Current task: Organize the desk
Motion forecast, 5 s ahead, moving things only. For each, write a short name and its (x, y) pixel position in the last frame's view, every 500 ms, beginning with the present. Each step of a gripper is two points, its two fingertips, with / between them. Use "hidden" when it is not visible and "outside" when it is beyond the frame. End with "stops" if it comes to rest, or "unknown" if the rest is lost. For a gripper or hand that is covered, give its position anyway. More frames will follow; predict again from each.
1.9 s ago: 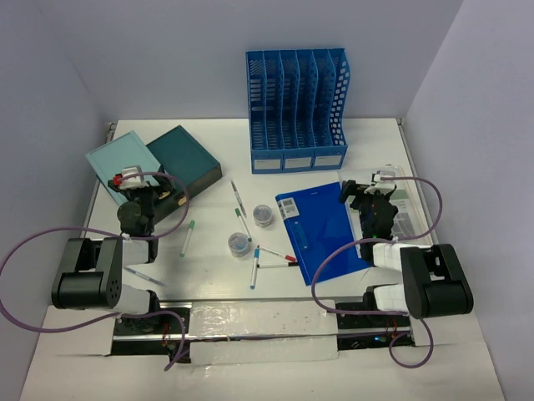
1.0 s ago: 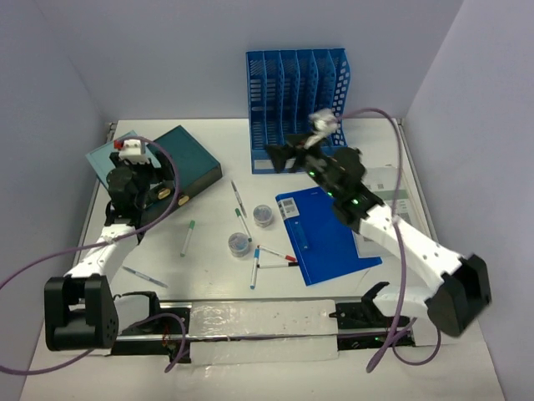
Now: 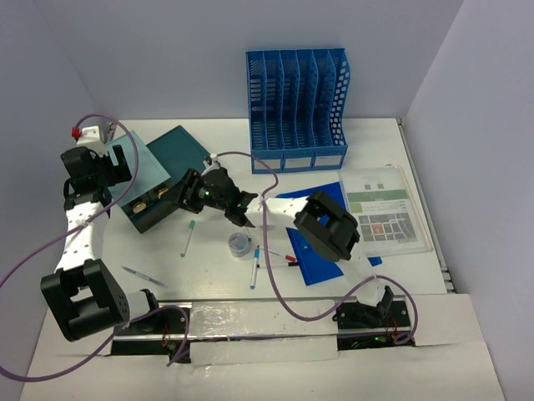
robot's left gripper: (96, 171)/(124, 166) (98, 174)/(126, 169) (98, 173)/(126, 168) (98, 172)/(125, 167) (100, 172)/(127, 167) (101, 175)/(128, 169) (101, 176)/(129, 171) stops
robot's right gripper: (162, 195)/(172, 202) (156, 188)/(164, 197) (157, 188)/(165, 197) (160, 192)/(163, 196) (168, 196)/(171, 200) (174, 198)/(177, 203) (175, 199)/(187, 211) (182, 185)/(193, 195) (178, 200)/(188, 210) (176, 200)/(184, 211) (173, 195)/(179, 203)

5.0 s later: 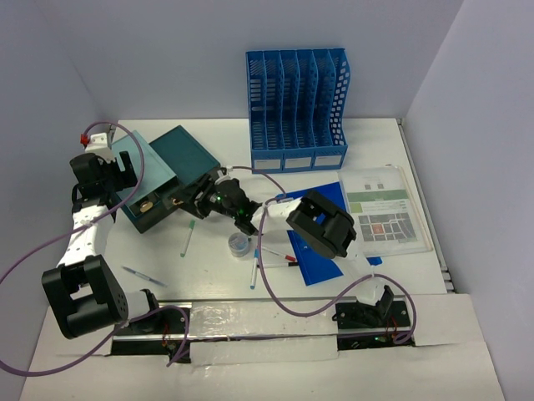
clear drawer with gold knob: (158, 182) (159, 182) (171, 193) (184, 204) stops
red-capped marker: (277, 253) (277, 253) (277, 253) (277, 253) (277, 253) (277, 253) (277, 253) (277, 253) (277, 253) (274, 247) (256, 204)
robot's right gripper: (173, 195)/(179, 204) (176, 197)/(178, 201) (191, 209)/(194, 213) (200, 218)/(203, 222) (202, 214)/(209, 220) (230, 198)/(246, 188) (275, 239)/(286, 228) (275, 253)/(285, 241) (273, 257)/(278, 250) (277, 252)/(278, 251) (258, 203)/(260, 202)

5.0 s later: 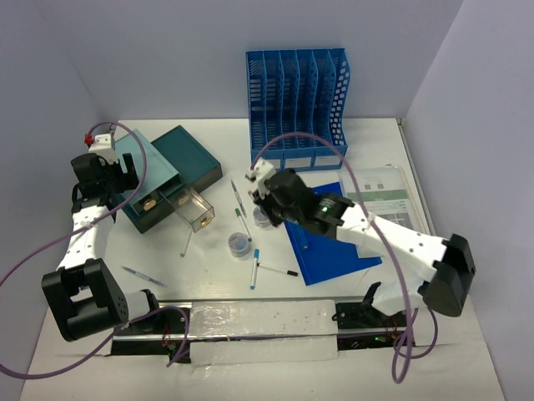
red-capped marker: (262, 207) (179, 156) (181, 205) stops
black-capped marker: (278, 269) (278, 269) (278, 269) (278, 269) (278, 269) (261, 247) (236, 214) (211, 181) (182, 189) (189, 203) (189, 204)
robot's right gripper: (263, 209)/(264, 208) (179, 158)/(180, 157) (173, 191)/(181, 184) (214, 208)/(225, 194) (274, 265)/(286, 251) (271, 274)/(278, 265) (278, 270)/(279, 268) (206, 178)/(208, 176) (173, 187)/(178, 182) (186, 194)/(201, 180) (245, 250)/(262, 240)

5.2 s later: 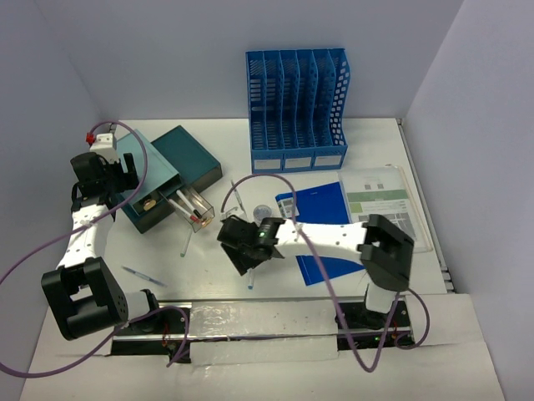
blue-capped marker: (252, 268) (253, 268) (263, 266) (275, 258) (217, 191) (176, 193) (185, 206) stops
robot's right gripper: (243, 266)/(259, 254) (250, 275)/(264, 264) (263, 275)/(268, 271) (283, 266)/(284, 265) (215, 191)/(216, 190) (180, 191)/(183, 187) (187, 199)/(198, 186) (234, 211)/(247, 200) (232, 234)/(248, 218) (241, 209)/(257, 197) (231, 197)/(243, 188)

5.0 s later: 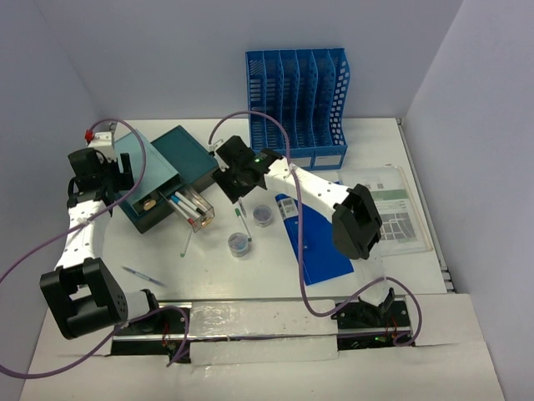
green-capped marker: (243, 225) (243, 225) (243, 225) (243, 226) (247, 227) (243, 210) (190, 163) (189, 199) stops
robot's left gripper: (101, 178)/(128, 176) (101, 178)/(128, 175) (103, 178)/(129, 175) (100, 175)/(127, 172) (100, 175)/(127, 172) (99, 174)/(127, 171) (100, 173)/(128, 171) (102, 176)/(130, 174) (135, 196)/(160, 207) (164, 226)/(181, 243) (177, 228)/(189, 246)
robot's right gripper: (231, 198)/(243, 188) (236, 201)/(245, 192) (243, 219)/(251, 211) (239, 234)/(247, 225) (249, 233)/(249, 233) (253, 213)/(253, 213) (185, 171)/(185, 171) (188, 202)/(197, 192) (202, 199)/(213, 188) (216, 193)/(228, 183) (220, 192)/(232, 182)

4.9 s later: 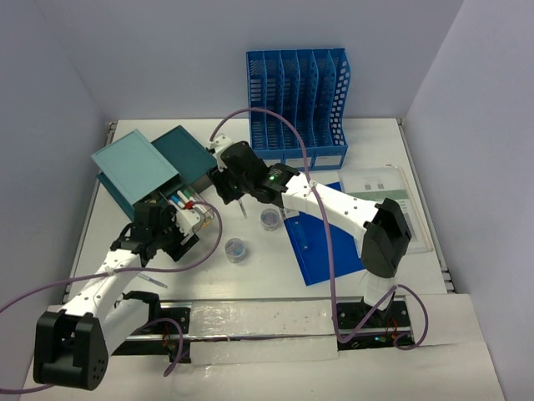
robot's left gripper: (175, 227)/(189, 246) (181, 231)/(191, 247) (179, 232)/(189, 248) (179, 241)/(183, 249) (174, 241)/(182, 254) (173, 235)/(184, 247) (174, 238)/(184, 248) (175, 236)/(184, 246) (175, 231)/(185, 242) (175, 238)/(185, 251) (171, 241)/(182, 254)
robot's right gripper: (219, 192)/(231, 183) (222, 190)/(234, 181) (223, 188)/(235, 179) (223, 188)/(235, 179) (224, 183)/(237, 174) (225, 182)/(237, 173) (226, 183)/(238, 174) (226, 183)/(239, 174) (216, 195)/(227, 186) stops

